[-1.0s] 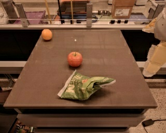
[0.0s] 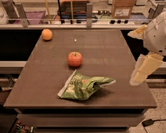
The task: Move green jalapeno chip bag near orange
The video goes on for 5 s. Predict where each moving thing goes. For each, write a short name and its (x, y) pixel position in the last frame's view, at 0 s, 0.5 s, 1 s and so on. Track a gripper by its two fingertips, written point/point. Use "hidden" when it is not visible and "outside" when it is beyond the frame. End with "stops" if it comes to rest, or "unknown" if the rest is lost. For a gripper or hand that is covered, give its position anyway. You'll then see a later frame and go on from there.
green jalapeno chip bag: (84, 86) (84, 86) (84, 86) (84, 86) (84, 86) (84, 86) (83, 86) (83, 85) (82, 84) (85, 77) (88, 69)
robot gripper: (128, 34)/(133, 84) (113, 42)/(117, 93) (104, 50)/(107, 100) (98, 58)/(101, 103) (95, 65)/(98, 100) (93, 73)/(94, 97) (92, 76)/(94, 94) (93, 78)/(94, 91) (93, 79)/(95, 87) (96, 71)/(99, 80) (100, 62)/(102, 70)

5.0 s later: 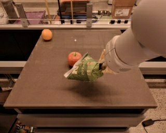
green jalapeno chip bag: (88, 69) (91, 54) (93, 38) (88, 27) (82, 24) (75, 25) (67, 26) (65, 29) (64, 34) (64, 38) (65, 39)
robot gripper: (100, 62)/(102, 70) (104, 46)/(105, 55) (106, 29)/(106, 38) (98, 18)/(99, 26) (91, 16)/(91, 23) (82, 18)/(83, 24) (74, 20)/(75, 25) (72, 24)/(73, 29) (70, 29)/(71, 34) (69, 32)/(70, 37) (70, 32)/(71, 39)

